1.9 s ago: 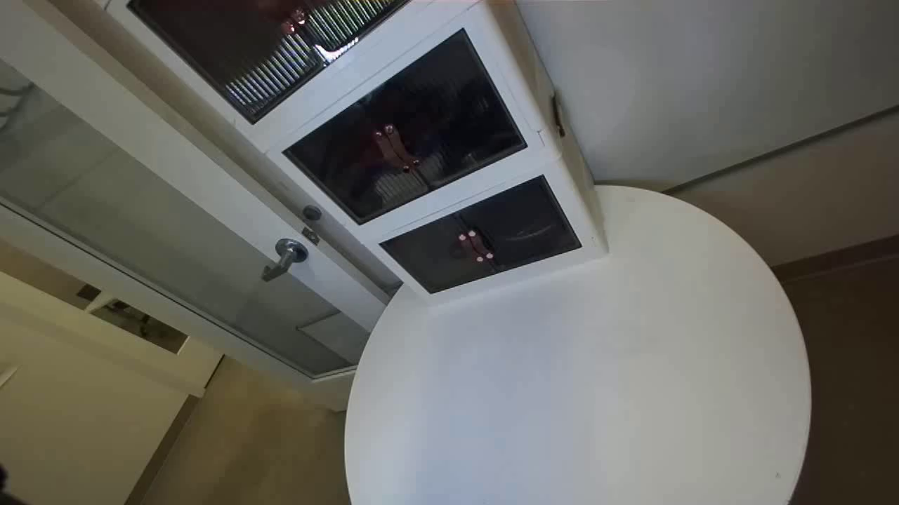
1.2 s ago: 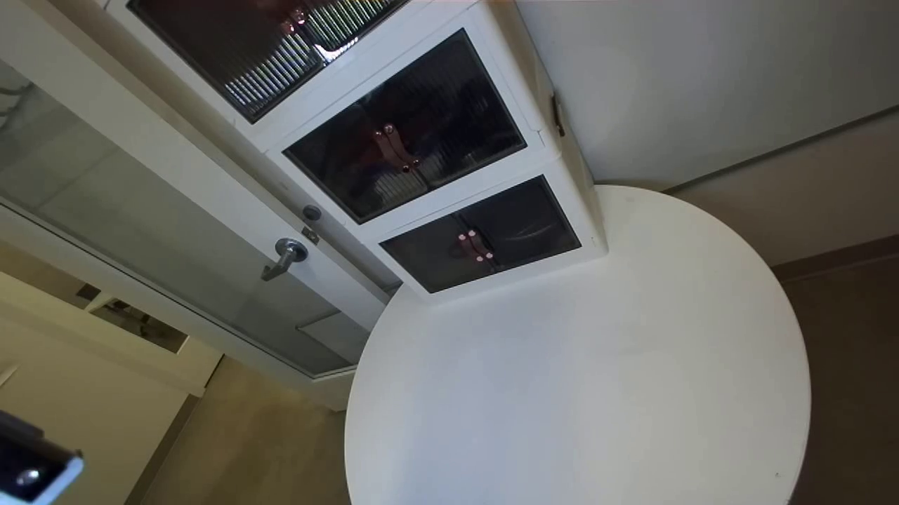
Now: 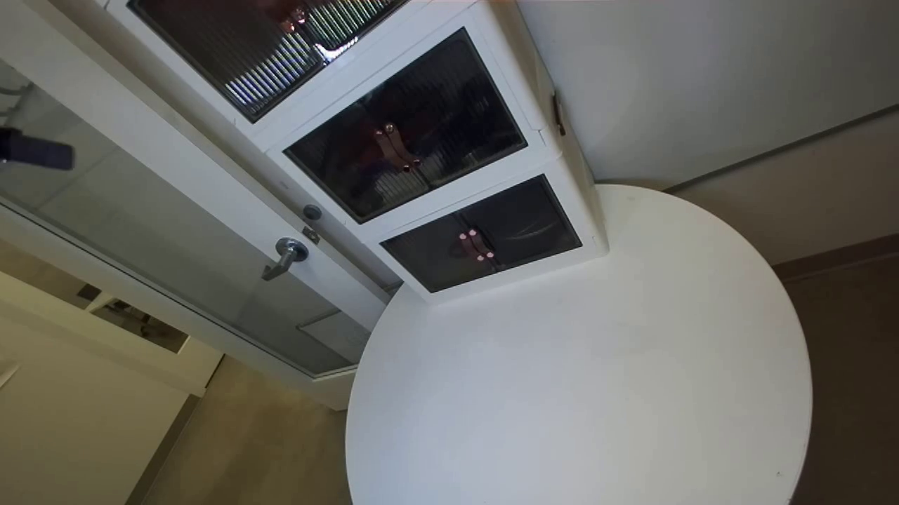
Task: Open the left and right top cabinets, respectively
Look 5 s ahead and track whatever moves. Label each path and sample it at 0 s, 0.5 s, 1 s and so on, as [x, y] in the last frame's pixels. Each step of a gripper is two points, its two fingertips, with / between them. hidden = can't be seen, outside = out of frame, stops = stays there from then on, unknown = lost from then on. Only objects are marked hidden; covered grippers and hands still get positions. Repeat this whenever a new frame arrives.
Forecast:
gripper: outside/[67, 155] [55, 52]/[143, 55] outside outside outside outside outside outside outside outside outside

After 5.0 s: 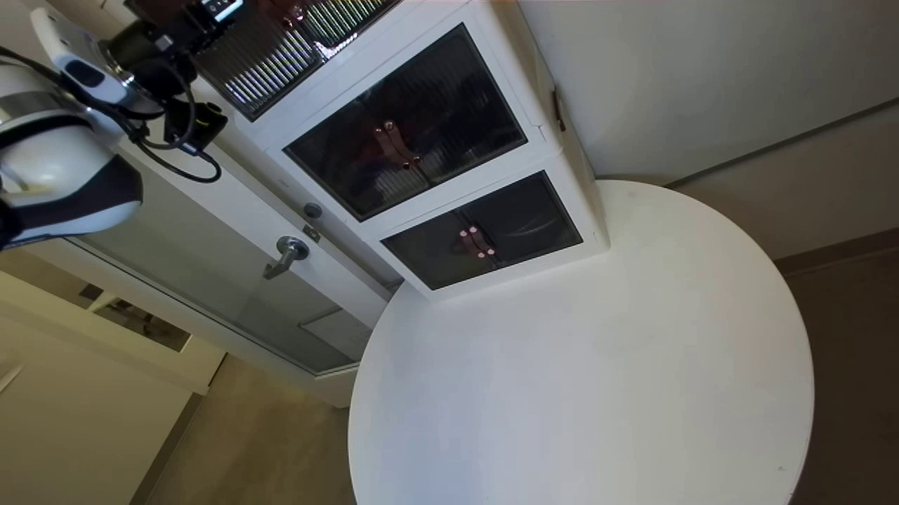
ribbed translucent cabinet door: [232, 39] [232, 39] [232, 39] [232, 39] [232, 39] [232, 39] [229, 41] [226, 42] [219, 43] [211, 46] [196, 53]
gripper: outside outside/[253, 1] outside outside outside [256, 3]/[256, 3] [252, 8]/[252, 8] [241, 15]/[241, 15] [228, 24]/[228, 24] [212, 37]/[212, 38] [188, 58]/[188, 59]

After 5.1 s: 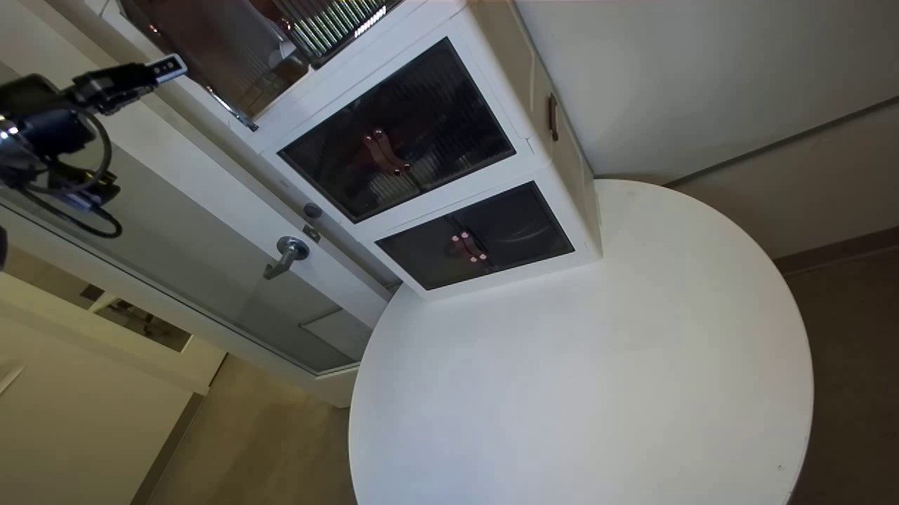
ribbed translucent cabinet door: [191, 55] [171, 64] [160, 74] [150, 87] [142, 93] [136, 97] stops
gripper: [181, 65]/[181, 65] [164, 80]/[164, 81] [153, 90]/[153, 91] [138, 104]/[138, 104] [124, 120]/[123, 120] [118, 126]/[118, 126] [117, 124]/[111, 131] [104, 113]/[92, 129] [107, 114]/[94, 131] [113, 121]/[99, 139] [142, 159]/[124, 177]

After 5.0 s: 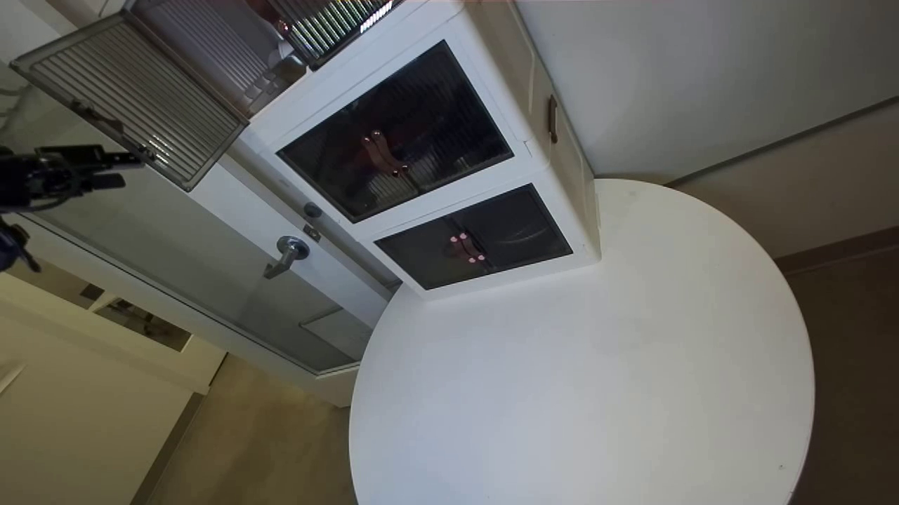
gripper: [142, 159]/[124, 177] [135, 191]/[117, 216] [98, 152]/[87, 196] [86, 77]/[83, 125] outside/[137, 25] outside outside [257, 22]/[198, 33] outside/[194, 24] [233, 25]/[169, 46] [224, 42]/[159, 68]

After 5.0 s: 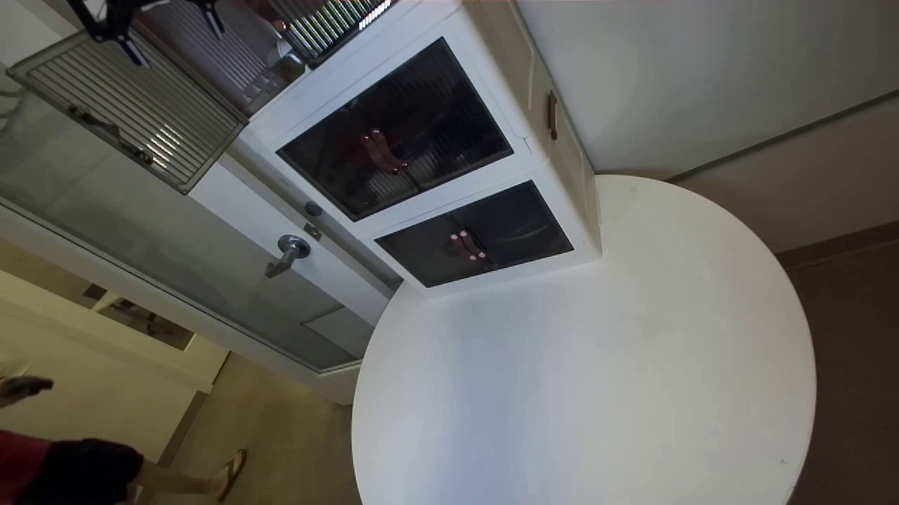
gripper: [224, 42]/[159, 68] outside/[140, 16] outside outside outside/[178, 29] [257, 0]/[198, 37] outside/[214, 37] [285, 11]/[229, 47] [294, 28]/[261, 51] [291, 28]/[288, 30] [290, 29]/[289, 30]

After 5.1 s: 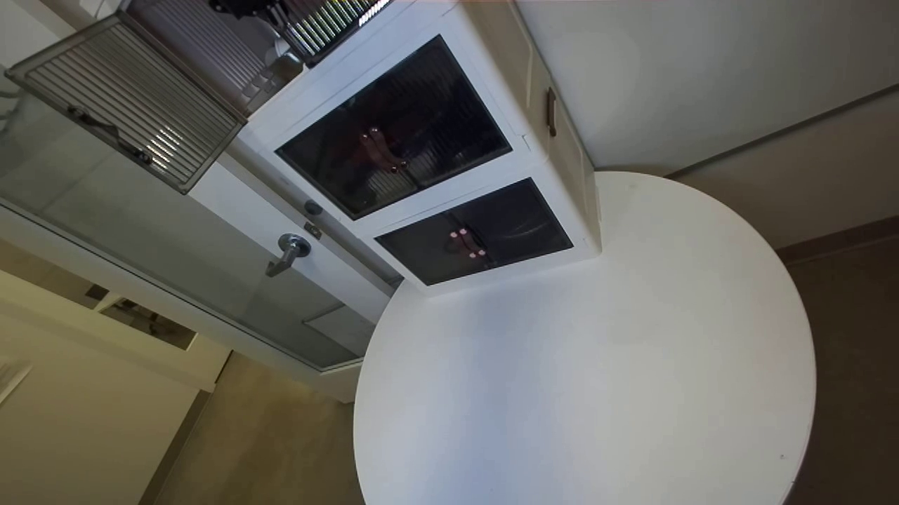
ribbed translucent cabinet door: [131, 101] [130, 103] [121, 119] [115, 127] stops
ribbed translucent cabinet door: [319, 21] [301, 24] [267, 34] [254, 40] [249, 43] [245, 45] [238, 47] [234, 48] [233, 47] [240, 44] [248, 40]
white three-tier cabinet: [395, 126] [388, 128] [377, 133] stops
gripper: [289, 29]/[289, 30] [271, 45]/[270, 46] [242, 69]/[241, 70] [229, 82]/[228, 82] [223, 88]/[223, 89] [220, 91]/[219, 91] [216, 99]/[216, 99] [212, 82]/[211, 82] [144, 55]/[127, 69] [123, 60]/[79, 95] [226, 53]/[194, 99]

